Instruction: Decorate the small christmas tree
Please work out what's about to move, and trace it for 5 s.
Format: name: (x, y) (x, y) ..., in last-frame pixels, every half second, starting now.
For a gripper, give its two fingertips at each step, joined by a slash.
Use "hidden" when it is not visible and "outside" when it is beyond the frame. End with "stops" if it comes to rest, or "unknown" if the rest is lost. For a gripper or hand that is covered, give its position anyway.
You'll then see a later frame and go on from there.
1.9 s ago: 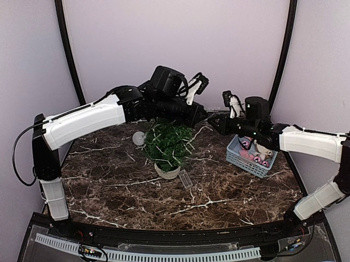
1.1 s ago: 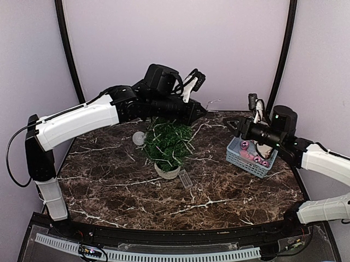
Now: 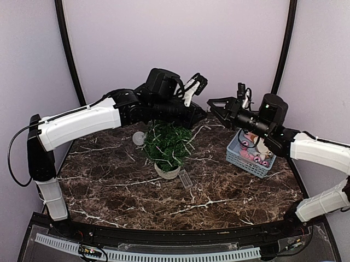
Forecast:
robot's left gripper: (206, 116)/(206, 116) (207, 121)/(208, 122) (201, 116)/(214, 127) (181, 88)/(199, 98) (145, 105)/(164, 113) (124, 128)/(142, 134) (124, 132)/(142, 139) (126, 132)/(143, 139) (132, 100)/(151, 105) (149, 95)/(164, 99) (157, 96)/(166, 99)
robot's right gripper: (209, 102)/(211, 109) (210, 106)/(210, 106) (214, 115)/(214, 115) (208, 125)/(208, 126) (202, 131)/(202, 131) (202, 141)/(206, 145) (209, 152)/(216, 157) (211, 162)/(215, 163) (206, 126)/(207, 126) (187, 109)/(188, 110) (185, 108)/(185, 108)

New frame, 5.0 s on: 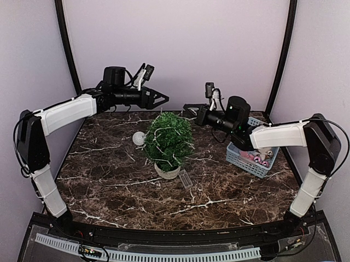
robot's left gripper: (160, 96)/(168, 100) (170, 101)/(173, 105) (179, 108)/(180, 111) (182, 109)/(183, 112) (183, 110)/(183, 111) (184, 111)/(184, 111) (181, 109)/(182, 109) (179, 103)/(179, 103) (177, 104)/(178, 104) stops
robot's right gripper: (185, 107)/(185, 107) (189, 106)/(189, 106) (191, 102)/(191, 102) (191, 103)/(191, 103) (190, 101)/(190, 101) (190, 101)/(190, 101) (193, 108)/(200, 108) (204, 114)/(214, 115) (192, 105)/(204, 103) (189, 95)/(202, 94) (191, 91)/(198, 90)

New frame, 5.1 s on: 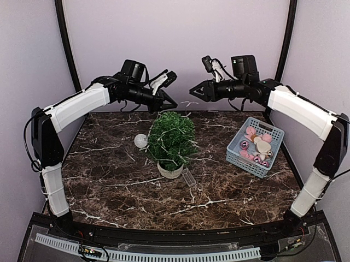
robot's left gripper: (176, 106)/(177, 107) (178, 108)/(179, 108) (179, 108)/(179, 108) (175, 101)/(179, 111) (157, 77)/(168, 87) (164, 90)/(171, 93) (169, 88)/(172, 89) (171, 89)/(172, 89) (173, 90)/(174, 90) (174, 89)/(174, 89) (182, 97)/(183, 97)
robot's right gripper: (191, 92)/(197, 90) (182, 102)/(187, 98) (184, 107)/(186, 104) (188, 108)/(188, 108) (197, 96)/(197, 96) (192, 97)/(193, 97) (190, 96)/(190, 96) (189, 96)/(189, 96) (189, 96)/(189, 96) (188, 97)/(192, 94) (194, 103)/(206, 99)

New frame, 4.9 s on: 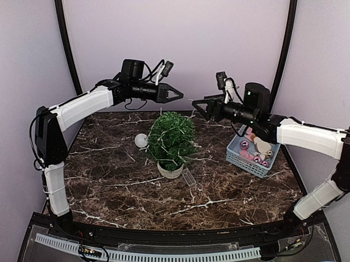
robot's left gripper: (182, 96)/(183, 97) (173, 95)/(173, 95) (165, 109)/(166, 109) (155, 105)/(155, 105) (151, 113)/(152, 114) (149, 113)/(149, 113) (148, 117)/(148, 117) (151, 119)/(152, 119) (152, 124)/(153, 124) (149, 125)/(152, 126) (141, 122)/(149, 125)
robot's right gripper: (193, 103)/(205, 99) (201, 96)/(213, 93) (202, 96)/(214, 93) (202, 96)/(214, 92) (191, 104)/(204, 98) (182, 120)/(195, 110) stops

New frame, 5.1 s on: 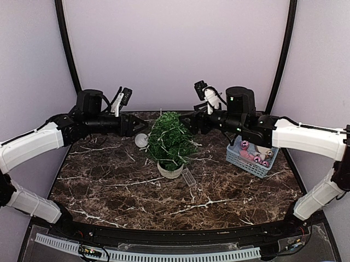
robot's left gripper: (139, 122)/(148, 125) (124, 113)/(139, 116) (96, 111)/(112, 111) (89, 118)/(106, 121) stops
robot's right gripper: (179, 118)/(195, 109) (193, 102)/(213, 95) (240, 103)/(260, 105) (249, 122)/(259, 124) (251, 124)/(258, 126) (253, 128)/(256, 129) (253, 130)/(259, 131) (256, 124)/(264, 127) (255, 129)/(260, 131) (254, 130)/(258, 131) (254, 130)/(256, 131)

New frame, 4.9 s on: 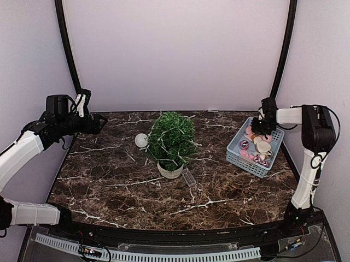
snowman ornament with brown hat: (261, 144) (261, 138) (260, 129) (253, 112) (231, 103) (208, 110) (192, 118) (186, 120) (187, 124) (186, 129) (185, 127)
robot's left gripper: (90, 118)/(107, 120) (90, 118)/(107, 120) (90, 115)/(106, 117) (99, 107)/(112, 112) (133, 100)/(141, 109) (168, 97)/(171, 110) (182, 109)/(183, 125) (170, 107)/(174, 125) (182, 112)/(179, 131) (183, 119)/(181, 128) (183, 120)/(181, 126)
robot's right gripper: (254, 130)/(256, 131) (255, 132)/(255, 132) (264, 117)/(264, 117) (260, 97)/(260, 97) (233, 80)/(233, 80) (206, 86)/(206, 86) (185, 98)/(185, 98) (185, 100)/(185, 100) (183, 105)/(183, 105) stops

